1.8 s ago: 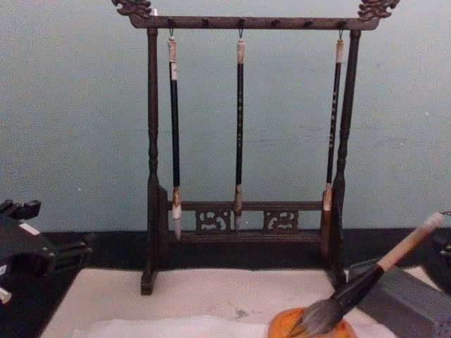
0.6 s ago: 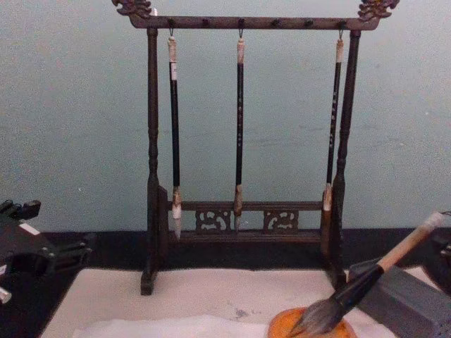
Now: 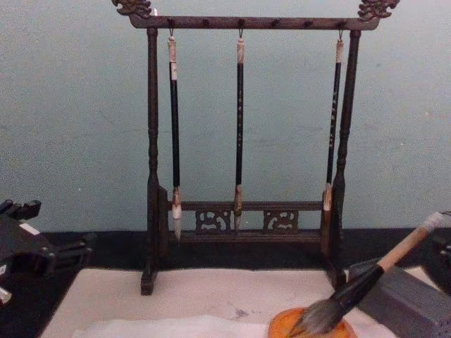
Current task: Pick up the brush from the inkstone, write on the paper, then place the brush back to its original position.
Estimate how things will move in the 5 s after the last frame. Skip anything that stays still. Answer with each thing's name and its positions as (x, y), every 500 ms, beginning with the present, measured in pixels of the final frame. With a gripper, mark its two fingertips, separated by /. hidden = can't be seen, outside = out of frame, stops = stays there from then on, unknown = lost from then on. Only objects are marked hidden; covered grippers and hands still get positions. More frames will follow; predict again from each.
robot's right gripper: (436, 239)/outside (433, 237)/outside (434, 224)/outside (433, 223)/outside (419, 211)/outside (402, 214)/(435, 251) (396, 210)/(425, 248) (392, 205)/(418, 246) (392, 206)/(417, 248) (389, 207)/(415, 249) (391, 211)/(413, 246)

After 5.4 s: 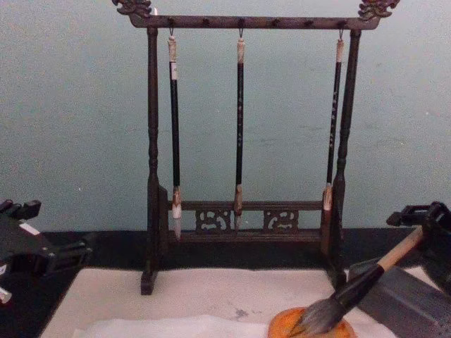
large calligraphy brush with wooden handle: (358, 284) (358, 284) (358, 279) (355, 253) (354, 229) (348, 214) (339, 207) (319, 227) (299, 248) (282, 263) (269, 272)
robot's right gripper: (396, 219)/(408, 239) (402, 225)/(406, 233) (402, 222)/(406, 229) (399, 185)/(403, 192) (386, 143)/(391, 148) (359, 119)/(365, 120) (336, 107)/(341, 105) (314, 106)/(319, 103) (281, 141)/(286, 136) (257, 169)/(263, 163) (246, 173)/(253, 167)

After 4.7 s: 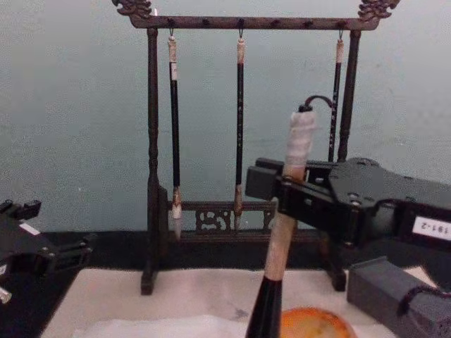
large calligraphy brush with wooden handle: (276, 269) (264, 273) (261, 285) (277, 287) (296, 287) (316, 288) (336, 289) (353, 289) (364, 281) (364, 250) (356, 216)
robot's right gripper: (253, 172)/(259, 166) (242, 176)/(248, 170) (238, 190)/(244, 183) (254, 192)/(260, 185) (270, 196)/(276, 189) (294, 194)/(300, 187) (313, 194)/(318, 187) (330, 195)/(335, 187) (345, 191)/(349, 184) (347, 157)/(352, 150) (353, 106)/(359, 103)

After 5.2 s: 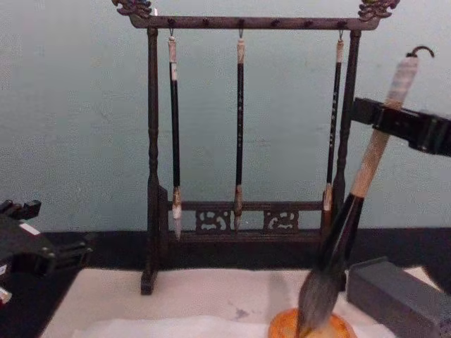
large calligraphy brush with wooden handle: (352, 205) (356, 215) (366, 234) (361, 248) (356, 262) (356, 270) (359, 275) (362, 279) (362, 281) (363, 283) (365, 288)
robot's right gripper: (358, 103)/(364, 103) (380, 125)/(386, 129) (399, 154)/(405, 159) (398, 178)/(403, 184) (395, 190)/(400, 197) (398, 197)/(403, 203) (401, 203)/(407, 209) (409, 210)/(414, 217) (410, 215)/(415, 222) (404, 208)/(417, 227) (397, 198)/(424, 235)

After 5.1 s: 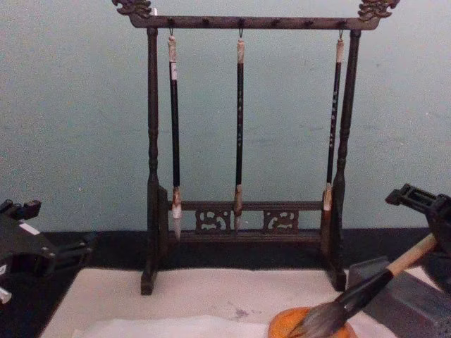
large calligraphy brush with wooden handle: (366, 289) (366, 289) (371, 293) stops
robot's right gripper: (396, 197)/(426, 237) (396, 197)/(426, 237) (410, 200)/(439, 243) (422, 212)/outside (429, 219)/outside (448, 226)/outside (416, 185)/outside (353, 219)/(404, 194) (349, 230)/(400, 198) stops

